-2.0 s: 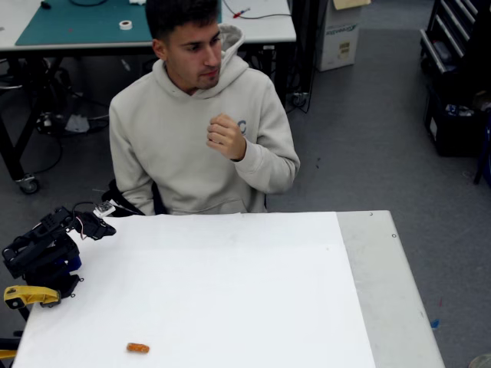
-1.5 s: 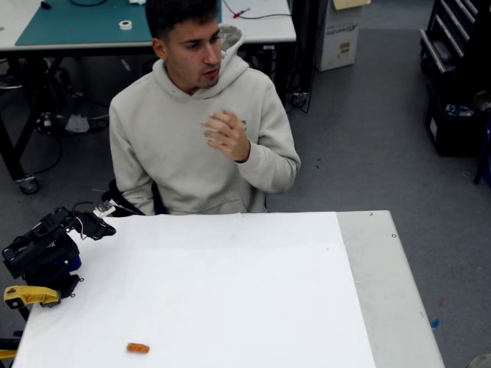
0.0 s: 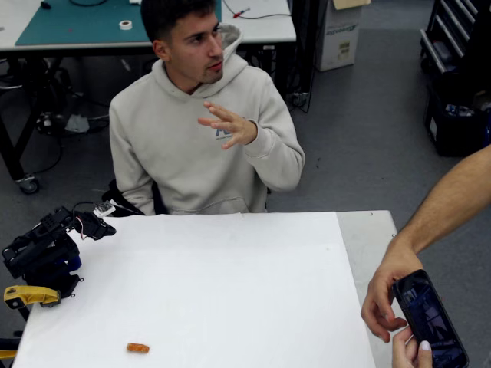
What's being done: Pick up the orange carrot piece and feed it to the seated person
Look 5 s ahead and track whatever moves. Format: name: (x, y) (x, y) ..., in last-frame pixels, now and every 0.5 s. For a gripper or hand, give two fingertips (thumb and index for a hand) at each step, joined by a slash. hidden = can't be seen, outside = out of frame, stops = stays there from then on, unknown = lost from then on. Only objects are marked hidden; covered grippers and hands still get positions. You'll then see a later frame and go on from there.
black smartphone: (430, 324) (435, 275) hidden hidden hidden hidden hidden hidden hidden hidden hidden
hand (bystander) on the right: (417, 304)/(405, 323) (452, 254)/(411, 277) outside outside outside outside outside outside outside outside outside
hand (painted nails) on the left: (425, 343)/(410, 329) (368, 359)/(377, 349) outside outside outside outside outside outside outside outside outside
gripper: (116, 232)/(116, 232) (116, 232)/(116, 232) (116, 232)/(116, 232) (116, 232)/(116, 232) (116, 231)/(116, 231) (116, 232)/(116, 232) (127, 224)/(127, 224) (139, 239)/(139, 239) (137, 260)/(137, 260) (142, 270)/(142, 270) (137, 295)/(137, 295)

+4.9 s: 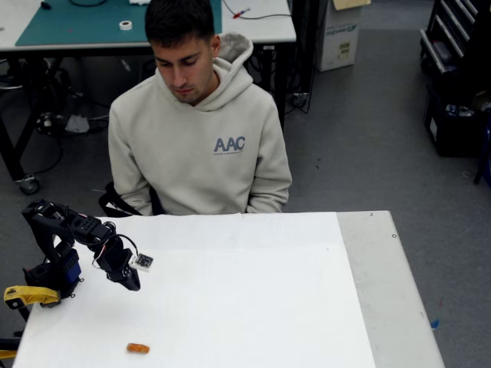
orange carrot piece: (138, 348) (138, 348) (138, 348) (138, 348) (138, 348) (138, 348) (138, 348) (141, 343) (151, 327) (161, 311) (171, 268)
gripper: (140, 290)/(140, 290) (132, 314)/(132, 314) (135, 336)/(135, 336) (136, 339)/(135, 340) (136, 340)/(130, 352) (135, 344)/(130, 355) (136, 345)/(131, 356) (134, 346)/(133, 350) (136, 344)/(134, 349) (160, 315)/(160, 318) (168, 267)/(168, 270)

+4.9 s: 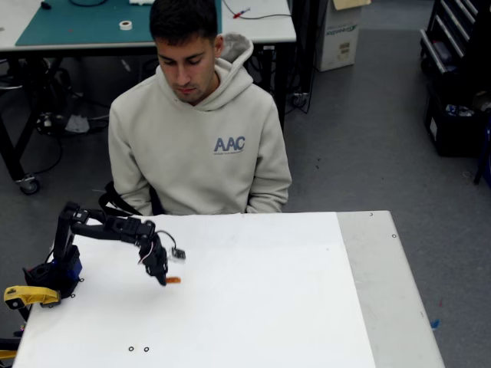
orange carrot piece: (171, 280) (169, 220) (167, 152) (164, 126) (162, 107) (164, 108) (171, 109) (172, 108) (172, 104) stops
black computer mouse: hidden hidden hidden hidden (38, 366) (56, 365) (75, 359) (86, 353) (92, 351) (95, 350) (96, 353)
hand (painted nails) on the left: outside outside outside outside (20, 366)/(35, 363) (38, 366)/(51, 361) (54, 366)/(69, 356) (62, 366)/(79, 348) (67, 365)/(85, 345) (70, 365)/(91, 345) (72, 361)/(93, 349)
gripper: (166, 281)/(165, 284) (165, 222)/(164, 226) (166, 147)/(165, 152) (162, 110)/(163, 114) (160, 101)/(161, 105) (162, 101)/(163, 104) (169, 101)/(170, 105) (167, 101)/(169, 105) (169, 96)/(171, 99) stops

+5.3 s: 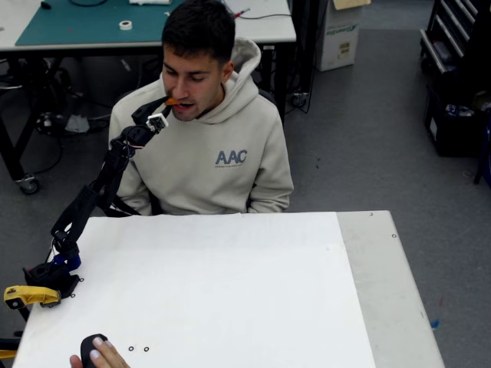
gripper: (169, 95)/(171, 99) (169, 95)/(173, 101) (178, 101)/(188, 114) (196, 116)/(205, 129) (213, 148)/(213, 149) (234, 209)/(234, 209) (212, 208)/(212, 208) (177, 206)/(177, 206) (142, 208)/(142, 208) (123, 223)/(123, 223) (115, 230)/(116, 230)

